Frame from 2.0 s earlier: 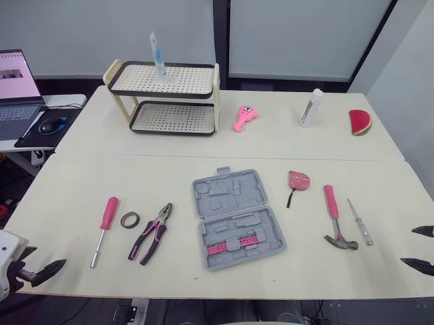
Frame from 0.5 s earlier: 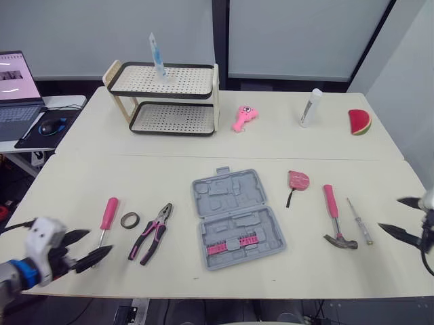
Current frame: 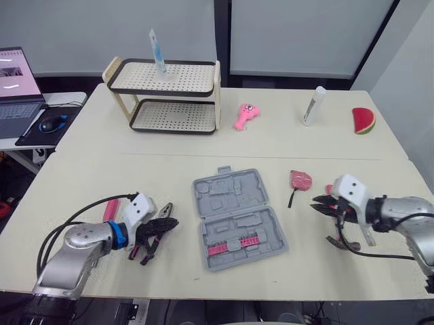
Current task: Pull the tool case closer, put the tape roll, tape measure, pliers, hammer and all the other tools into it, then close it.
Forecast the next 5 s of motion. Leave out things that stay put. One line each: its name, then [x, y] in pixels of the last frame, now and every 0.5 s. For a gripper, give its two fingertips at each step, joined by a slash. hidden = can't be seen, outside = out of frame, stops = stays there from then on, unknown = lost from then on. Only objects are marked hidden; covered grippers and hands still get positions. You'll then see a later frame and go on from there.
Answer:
grey tool case: [237, 219] [239, 219] [241, 219] [244, 218] [246, 223] [250, 240] [249, 250] [246, 257] [245, 261] [244, 262] [243, 264]
left gripper: [178, 220]/[179, 223] [190, 220]/[191, 222] [202, 218]/[203, 220] [210, 215]/[210, 216] [211, 218]/[212, 219] [216, 230]/[216, 231] [215, 238]/[215, 240] [212, 245]/[212, 246] [210, 249]/[210, 250] [209, 251]/[209, 252] [208, 253]/[208, 255]
right gripper: [312, 199]/[310, 205] [293, 200]/[291, 204] [276, 202]/[275, 204] [271, 205]/[270, 207] [274, 212]/[273, 214] [282, 233]/[282, 235] [283, 243]/[282, 245] [281, 250]/[280, 251] [280, 254]/[279, 255] [279, 256]/[279, 257] [279, 258]/[278, 259]

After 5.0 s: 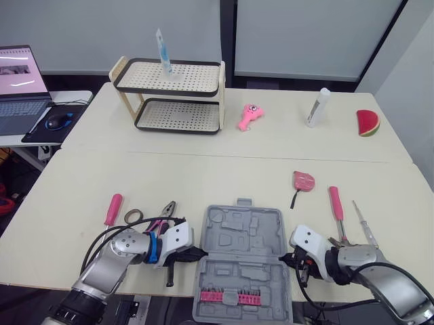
black tape roll: [132, 217] [132, 217] [132, 217] [132, 217] [132, 217] [132, 217] [132, 217] [124, 216] [128, 219] [117, 223] [180, 212]
left gripper: [208, 253]/[208, 255] [143, 231]/[147, 237] [101, 220]/[109, 229] [92, 224]/[105, 238] [83, 228]/[101, 246] [100, 219]/[113, 238] [123, 217]/[127, 237] [130, 217]/[133, 236] [132, 221]/[133, 224] [120, 225]/[121, 227] [184, 215]/[184, 219]
right gripper: [279, 258]/[278, 259] [333, 245]/[333, 247] [353, 231]/[352, 239] [319, 218]/[319, 238] [285, 204]/[286, 236] [257, 196]/[257, 236] [248, 200]/[246, 241] [247, 203]/[245, 245] [247, 205]/[245, 246] [252, 206]/[249, 246] [262, 210]/[254, 247]

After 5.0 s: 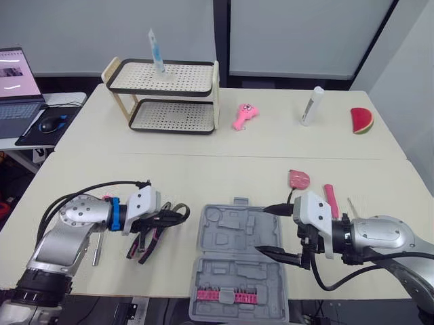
black tape roll: [180, 212] [207, 210] [218, 210] [216, 213] stops
left gripper: [184, 215]/[184, 219] [211, 212]/[212, 217] [221, 211]/[223, 216] [221, 214]/[222, 218] [219, 212]/[221, 221] [217, 204]/[220, 219] [218, 205]/[221, 215] [221, 210]/[222, 217] [215, 208]/[217, 215] [171, 217]/[179, 224] [105, 237]/[124, 244]
right gripper: [262, 210]/[254, 247] [264, 207]/[254, 242] [266, 205]/[254, 237] [266, 205]/[254, 236] [266, 205]/[255, 236] [267, 204]/[255, 235] [267, 204]/[255, 235] [266, 205]/[254, 235] [266, 204]/[253, 234] [301, 214]/[285, 242] [358, 233]/[339, 257]

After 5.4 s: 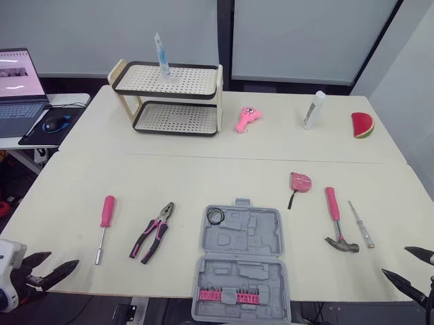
pink tape measure: [302, 182] [302, 182] [302, 182] [302, 182] [302, 182] [302, 183] [308, 221] [311, 251] [312, 265] [312, 271] [313, 272]
left gripper: [52, 253]/[79, 260] [126, 201]/[143, 224] [203, 194]/[207, 228] [211, 196]/[214, 231] [218, 198]/[221, 234] [218, 198]/[221, 234] [224, 216]/[224, 256] [227, 235]/[220, 279] [229, 244]/[221, 290] [229, 249]/[221, 295] [228, 253]/[219, 300]
right gripper: [404, 248]/[381, 269] [343, 212]/[321, 233] [309, 196]/[289, 204] [304, 193]/[291, 198] [299, 189]/[294, 192] [302, 193]/[298, 194] [316, 232]/[313, 234] [319, 264]/[315, 265] [316, 279]/[312, 280] [321, 289]/[307, 296] [325, 262]/[314, 294]

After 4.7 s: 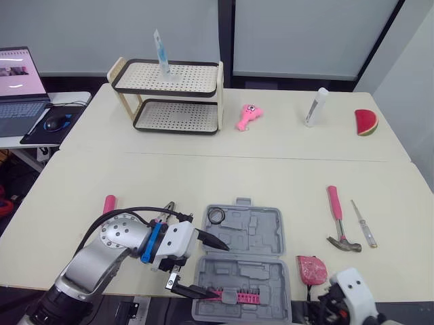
pink tape measure: [313, 272] [313, 272] [313, 272] [312, 269] [310, 253] [308, 236] [284, 227] [274, 225] [272, 224] [270, 223] [268, 222]
left gripper: [229, 250]/[220, 296] [228, 255]/[218, 302] [230, 256]/[219, 304] [232, 253]/[220, 300] [226, 239]/[220, 282] [221, 224]/[219, 264] [222, 214]/[222, 252] [224, 215]/[225, 252] [225, 214]/[226, 250] [226, 211]/[227, 248] [226, 209]/[228, 245]
right gripper: [325, 291]/[304, 302] [324, 253]/[319, 292] [317, 255]/[325, 294] [312, 249]/[318, 286] [309, 235]/[313, 268] [307, 221]/[308, 251] [285, 213]/[285, 241] [275, 212]/[276, 238] [271, 212]/[273, 234] [268, 212]/[269, 230] [265, 211]/[266, 227]

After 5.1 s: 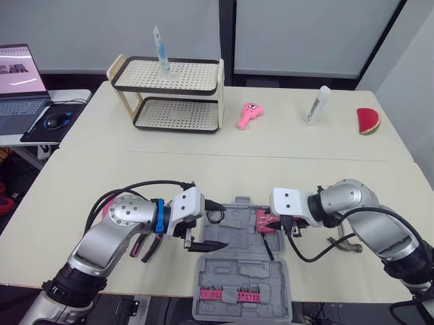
left gripper: [227, 209]/[229, 244] [227, 208]/[229, 244] [228, 207]/[230, 244] [227, 208]/[228, 245] [227, 209]/[228, 246] [217, 204]/[220, 239] [125, 199]/[142, 219] [67, 236]/[91, 249] [66, 243]/[90, 255] [95, 237]/[119, 249] [116, 234]/[140, 244]
right gripper: [264, 211]/[265, 226] [266, 212]/[266, 225] [268, 212]/[267, 224] [270, 211]/[268, 223] [271, 212]/[270, 224] [263, 211]/[262, 223] [324, 213]/[318, 224] [397, 240]/[381, 259] [393, 229]/[375, 257] [324, 210]/[317, 246] [277, 199]/[277, 240]

